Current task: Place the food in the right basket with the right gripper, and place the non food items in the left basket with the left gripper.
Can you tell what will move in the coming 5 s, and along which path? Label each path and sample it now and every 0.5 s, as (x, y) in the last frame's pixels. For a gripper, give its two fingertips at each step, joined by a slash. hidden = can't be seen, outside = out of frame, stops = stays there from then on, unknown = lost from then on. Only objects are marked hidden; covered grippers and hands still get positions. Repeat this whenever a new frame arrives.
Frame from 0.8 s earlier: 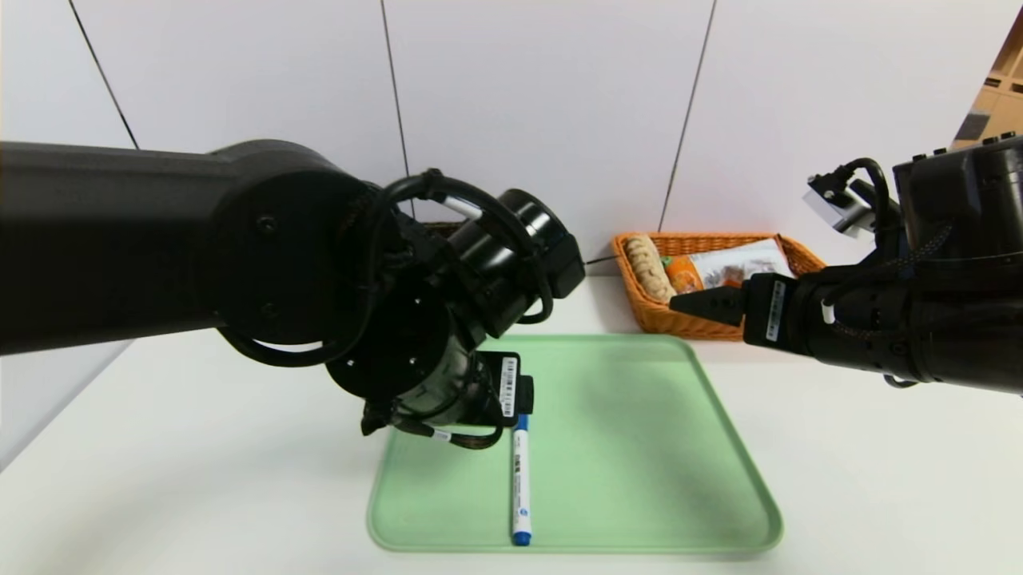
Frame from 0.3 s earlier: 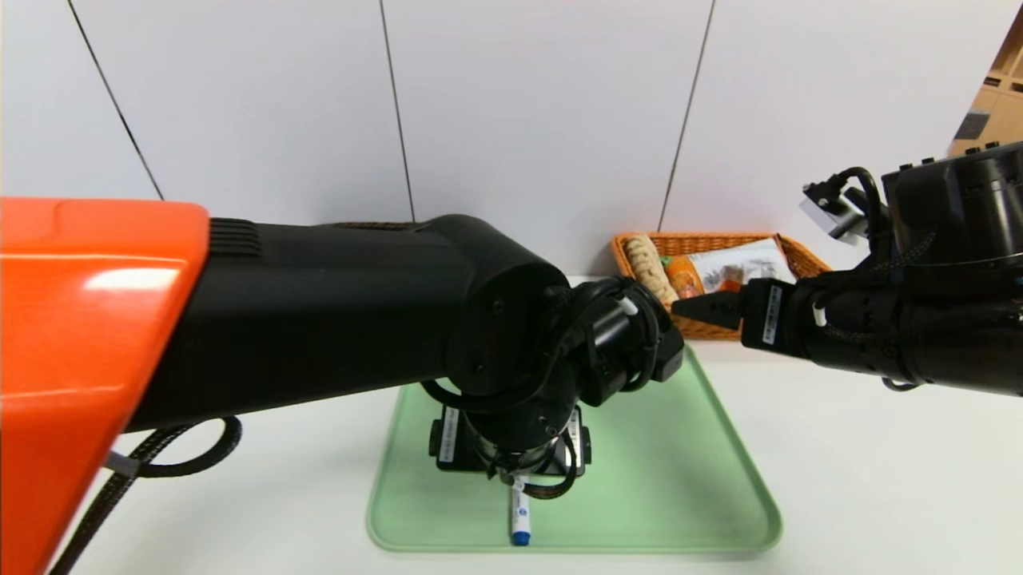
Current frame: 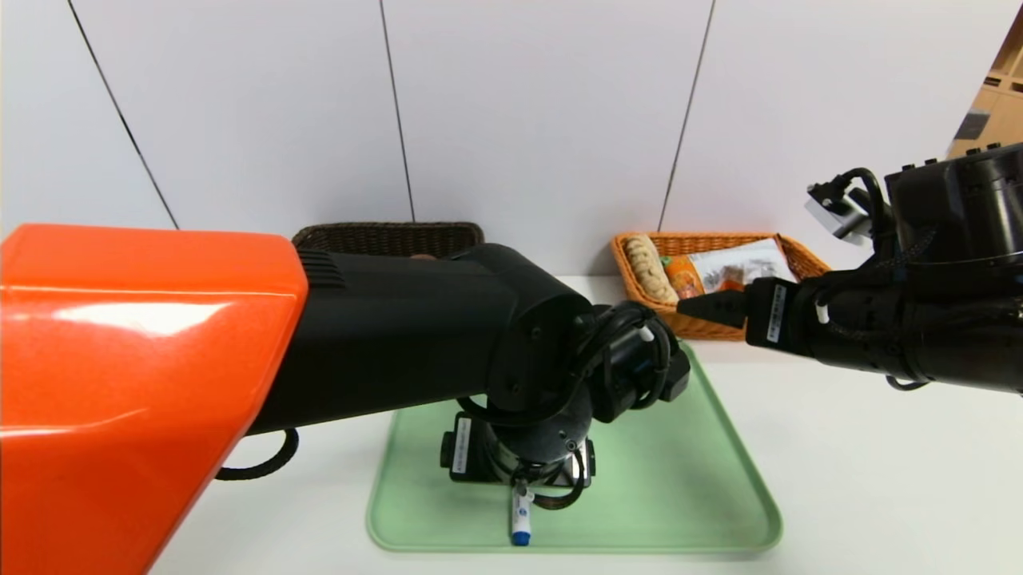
white marker with blue cap: (521, 479) (521, 479) (500, 442) (446, 350) (392, 257) (365, 217) (370, 238) (375, 259) (377, 268) stops
robot's left gripper: (467, 459)/(560, 464) (485, 469)/(546, 473) (518, 487)/(526, 487) (527, 421)/(537, 421) (419, 219)/(427, 215) (347, 217)/(353, 213) (350, 258)/(355, 254) (333, 274)/(365, 254) (287, 210)/(345, 177) (111, 239)/(224, 249) outside
robot's right gripper: (694, 310)/(770, 327) (743, 302)/(823, 311) (748, 302)/(829, 312) (752, 318)/(833, 327) (757, 318)/(838, 328) (761, 315)/(843, 325) (762, 315)/(843, 325) (757, 316)/(838, 326) (759, 299)/(840, 308) (838, 331)/(935, 335) outside

